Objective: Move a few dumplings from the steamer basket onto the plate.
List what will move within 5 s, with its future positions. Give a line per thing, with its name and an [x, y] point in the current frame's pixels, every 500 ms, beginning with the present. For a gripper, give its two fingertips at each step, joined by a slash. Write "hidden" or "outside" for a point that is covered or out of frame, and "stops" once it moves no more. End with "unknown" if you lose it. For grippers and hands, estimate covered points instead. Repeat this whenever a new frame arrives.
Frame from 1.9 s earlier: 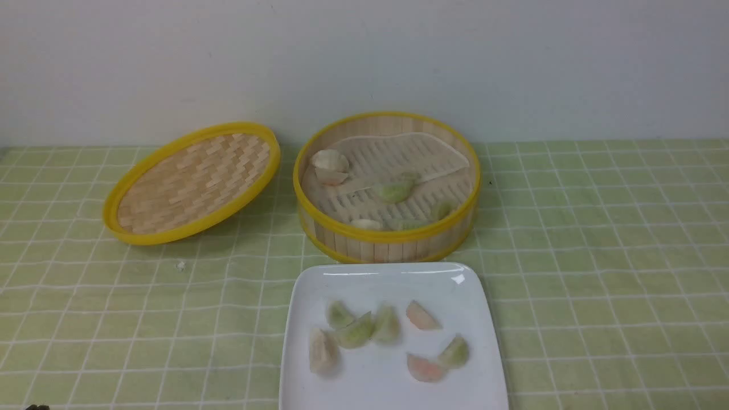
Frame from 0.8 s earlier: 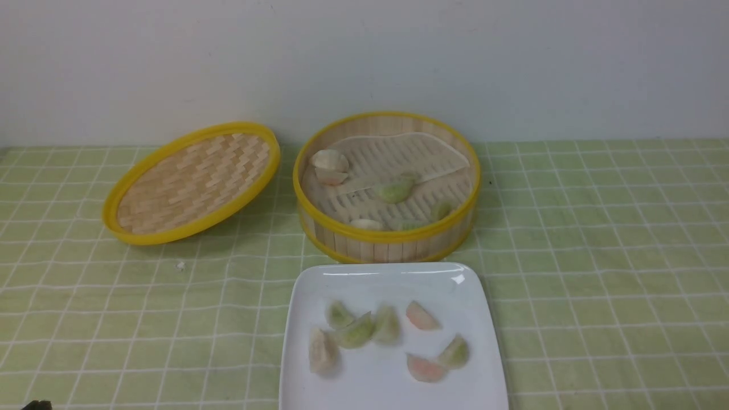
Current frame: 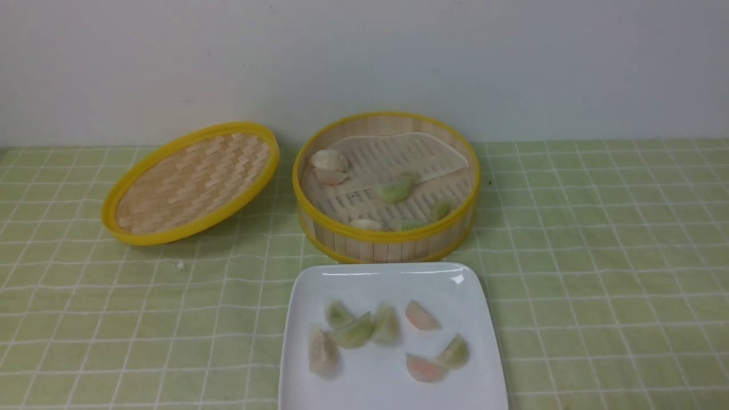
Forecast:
white dumpling: [366, 228] [366, 228] [366, 228] [366, 228] [366, 228] [366, 228] [366, 228] [359, 197] [336, 160] [313, 295] [352, 372]
robot's left gripper: outside outside [156, 239]/[156, 239] [198, 150]/[198, 150] [319, 162]/[319, 162] [360, 194]/[380, 205] [359, 217]/[384, 230] [369, 184]/[378, 188] [346, 118]/[358, 123] [317, 285]/[329, 289] [353, 350]/[368, 357]
robot's right gripper: outside outside outside [718, 61]/[719, 61] [552, 65]/[553, 65] [471, 114]/[473, 114] [471, 112]/[473, 112] [471, 119]/[474, 119] [486, 90]/[489, 90] [527, 43]/[530, 42] [527, 43]/[530, 43]

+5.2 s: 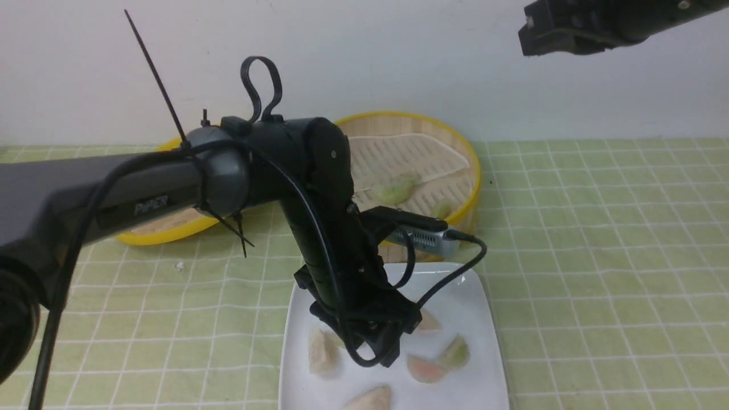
green dumpling: [394, 192] [394, 192] [394, 192] [394, 192] hidden [418, 140] [444, 272] [387, 345] [385, 369] stops
robot's left gripper: [362, 347]/[389, 360] [299, 196]/[301, 197] [152, 201]/[152, 201] [34, 196]/[35, 196] [34, 196]/[35, 197] [31, 196]/[32, 196] [24, 196]/[25, 196] [24, 201]/[25, 201] [28, 202]/[29, 203] stops
robot's right gripper: [527, 43]/[530, 43] [495, 36]/[498, 35] [419, 121]/[436, 117] [381, 189]/[417, 172] [393, 189]/[415, 180] [395, 140]/[420, 132] [431, 267]/[459, 256] [375, 344]/[401, 328] [365, 319]/[408, 295] [507, 100]/[507, 100] outside

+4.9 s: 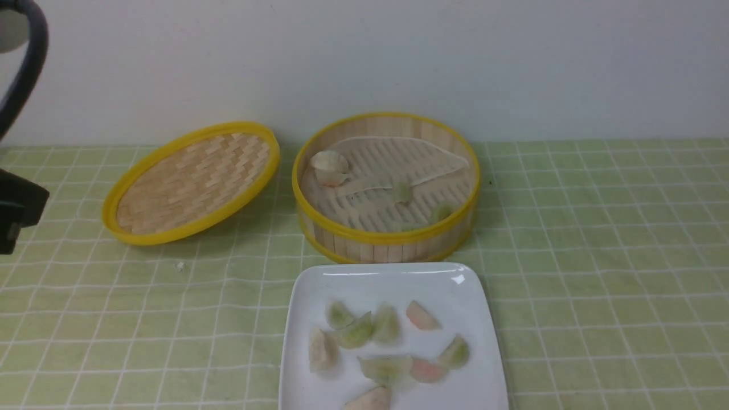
robot's left gripper: [29, 203]/[30, 203] [37, 172]/[38, 172] outside outside outside outside outside stops

